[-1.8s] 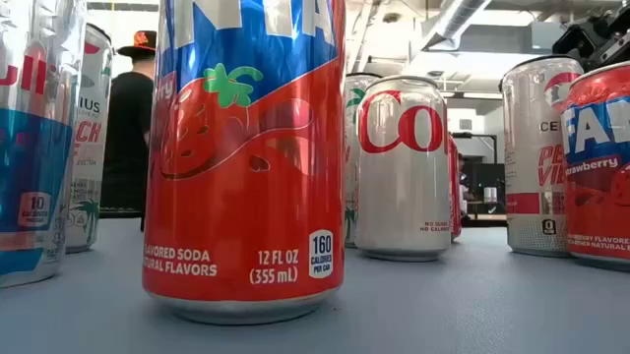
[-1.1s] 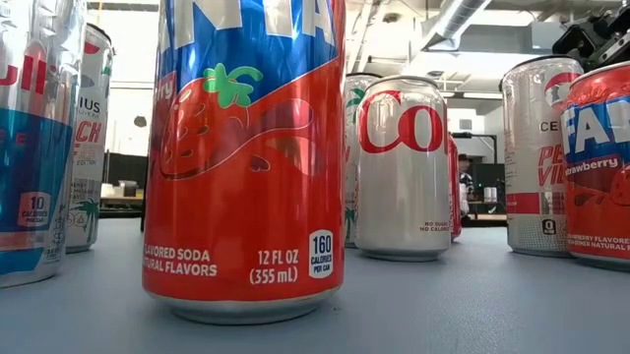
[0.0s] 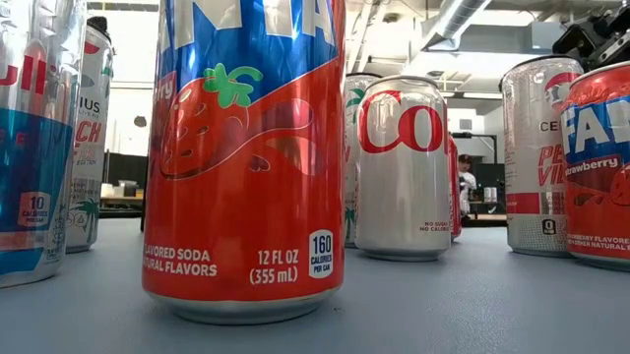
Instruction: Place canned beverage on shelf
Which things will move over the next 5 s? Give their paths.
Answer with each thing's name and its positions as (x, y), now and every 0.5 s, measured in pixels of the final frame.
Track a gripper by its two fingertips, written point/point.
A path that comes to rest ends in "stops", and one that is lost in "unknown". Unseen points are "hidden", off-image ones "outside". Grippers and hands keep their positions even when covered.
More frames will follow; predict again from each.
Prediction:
robot's left gripper: (106, 11)/outside outside outside outside outside (153, 1)/outside outside outside outside outside outside
robot's right gripper: (500, 91)/(500, 91) (510, 17)/(510, 17) (506, 23)/(506, 23) (503, 26)/(503, 26) (498, 44)/(498, 44) (496, 50)/(496, 50) (483, 50)/(482, 53) (454, 50)/(452, 58) (441, 54)/(436, 64) (432, 59)/(428, 71) (431, 64)/(426, 72)

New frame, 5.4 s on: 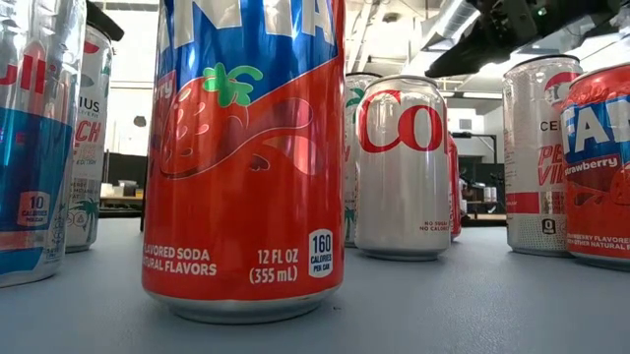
white Celsius Peach Vibe can: (71, 138) (71, 138) (69, 136) (76, 136) (79, 137) (80, 137) (80, 137) (80, 137) (91, 109) (105, 75) (120, 41)
robot's left gripper: (138, 19)/outside (111, 26)/outside (97, 38)/outside (97, 35)/outside (108, 36)/outside (108, 43)/(121, 12) (103, 23)/outside (98, 46)/(116, 26) (101, 67)/(122, 50) (111, 64)/(127, 48) outside
robot's right gripper: (429, 70)/(425, 76) (430, 72)/(426, 78) (430, 72)/(426, 78) (430, 72)/(426, 78) (432, 75)/(427, 80) (432, 75)/(427, 80) (424, 101)/(419, 104) (423, 88)/(419, 92) stops

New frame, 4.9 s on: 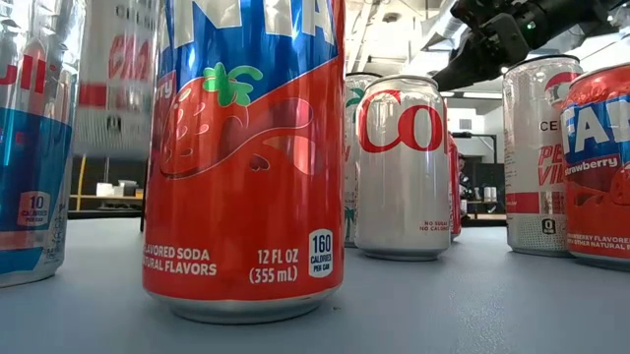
white Celsius Peach Vibe can: (116, 47) (136, 14) hidden hidden hidden hidden hidden hidden hidden hidden hidden
robot's left gripper: outside outside outside outside outside (226, 38)/(222, 19) (243, 26)/(240, 9) (302, 42)/(300, 27) (338, 64)/(338, 50) (343, 77)/(342, 66) (346, 78)/(345, 65)

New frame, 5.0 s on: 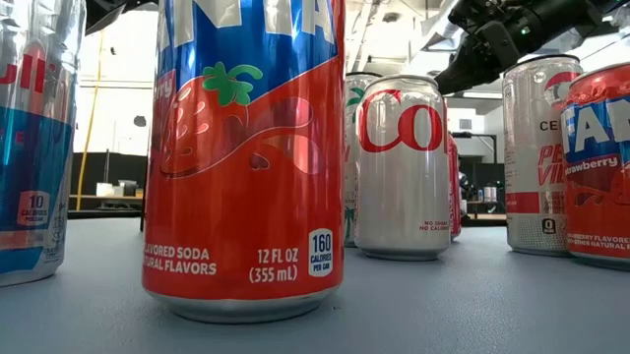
robot's left gripper: (346, 78)/(345, 65) (349, 84)/(349, 72) (350, 78)/(351, 65) (346, 37)/(346, 23) outside (334, 10)/outside (347, 2)/outside (368, 53)/(348, 27) (374, 66)/(349, 39) (379, 83)/(353, 53) (378, 67)/(352, 39)
robot's right gripper: (421, 94)/(418, 97) (421, 94)/(418, 97) (423, 97)/(420, 100) (424, 97)/(421, 100) (436, 47)/(424, 61) outside/(454, 13) outside/(465, 3) stops

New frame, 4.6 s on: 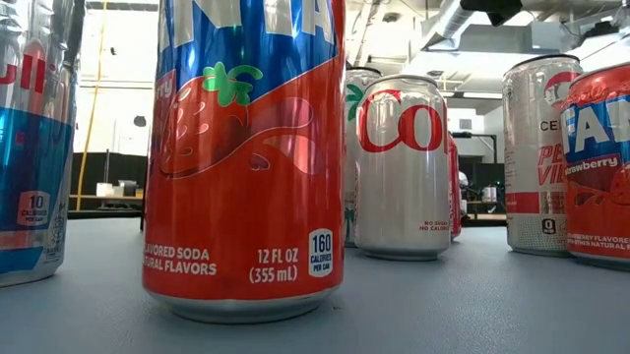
white Celsius Peach Vibe can: (354, 157) (355, 158) (355, 159) (355, 159) (355, 158) (354, 155) (380, 136) (378, 103) (377, 71) (355, 81) (351, 98)
robot's left gripper: (378, 80)/(351, 48) (378, 70)/(353, 42) (378, 71)/(351, 43) (382, 101)/(359, 75) (382, 93)/(360, 68) (384, 100)/(376, 76) (395, 79)/(400, 54) (385, 52)/(401, 31) (373, 28)/(395, 10) (348, 38)/(370, 27) (346, 57)/(368, 49)
robot's right gripper: outside/(464, 6) outside/(464, 7) outside/(464, 7) outside/(464, 7) outside/(466, 10) outside/(464, 12) outside/(464, 14) outside/(459, 20) (477, 6)/(461, 29) stops

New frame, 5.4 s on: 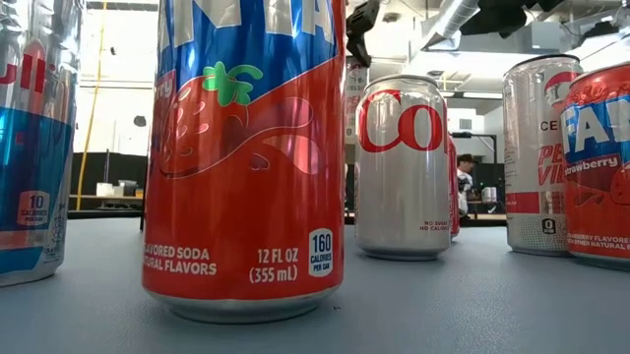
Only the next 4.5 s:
robot's left gripper: (346, 62)/(368, 53) (345, 63)/(371, 54) (337, 54)/(363, 49) (341, 18)/(366, 15) outside (355, 42)/(355, 42) (342, 73)/(342, 73) (344, 71)/(344, 71) (352, 77)/(352, 77) (354, 88)/(354, 88)
robot's right gripper: (479, 10)/(462, 32) (479, 10)/(462, 32) (482, 15)/(464, 36) (482, 15)/(465, 37) (486, 22)/(468, 42) stops

